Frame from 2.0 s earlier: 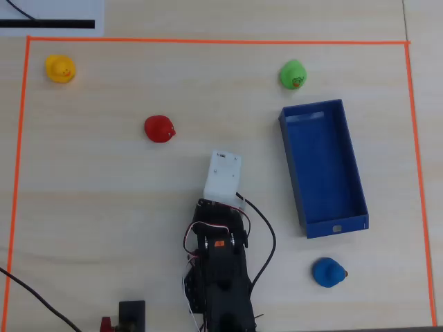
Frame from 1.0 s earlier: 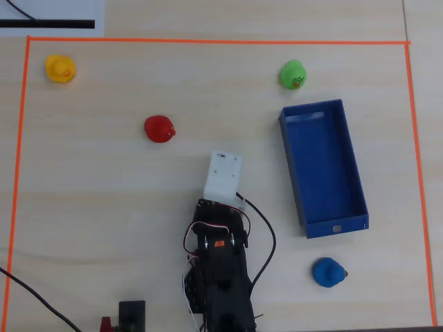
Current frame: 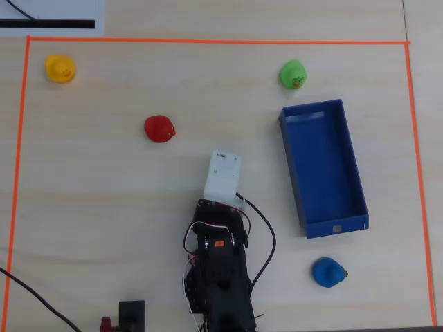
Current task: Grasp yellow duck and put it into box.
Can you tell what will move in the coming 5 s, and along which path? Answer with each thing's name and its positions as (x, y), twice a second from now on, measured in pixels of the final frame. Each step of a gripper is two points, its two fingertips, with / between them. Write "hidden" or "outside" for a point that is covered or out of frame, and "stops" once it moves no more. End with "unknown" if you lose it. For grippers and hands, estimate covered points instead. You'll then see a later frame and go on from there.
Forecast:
gripper: (214, 204)/(212, 204) (214, 204)/(212, 204) (214, 202)/(212, 202) (205, 136)/(195, 135) (174, 90)/(153, 95) (145, 83)/(122, 90) (121, 100)/(85, 109) (116, 100)/(69, 111) (93, 86)/(45, 89) (89, 80)/(43, 81) (84, 71)/(40, 86)

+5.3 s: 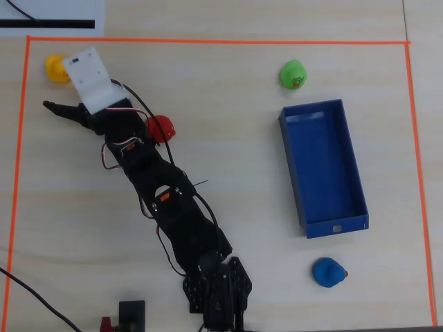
yellow rubber duck: (60, 68) (60, 68) (60, 68) (60, 68) (60, 68) (60, 68) (60, 67) (63, 65) (72, 62) (113, 37) (210, 37)
gripper: (86, 74)/(44, 92) (80, 62)/(38, 80) (76, 56)/(35, 73) (74, 54)/(34, 68) (71, 49)/(30, 65) (69, 52)/(31, 69) (67, 53)/(36, 67) (66, 54)/(62, 55) (77, 56)/(73, 58) (106, 22)/(101, 23) (235, 15)/(230, 15)

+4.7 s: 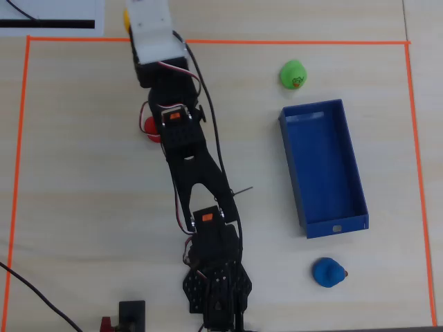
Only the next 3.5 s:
yellow rubber duck: (138, 21) (258, 48) (315, 103) (317, 132) (319, 156) (330, 190) (330, 195) (331, 185)
gripper: (153, 11)/(148, 11) (282, 37)/(277, 36) (332, 91)/(328, 89) (334, 126)/(330, 124) (326, 130)/(307, 119) (275, 110)/(274, 109) (222, 180)/(222, 180) (221, 205)/(221, 205)

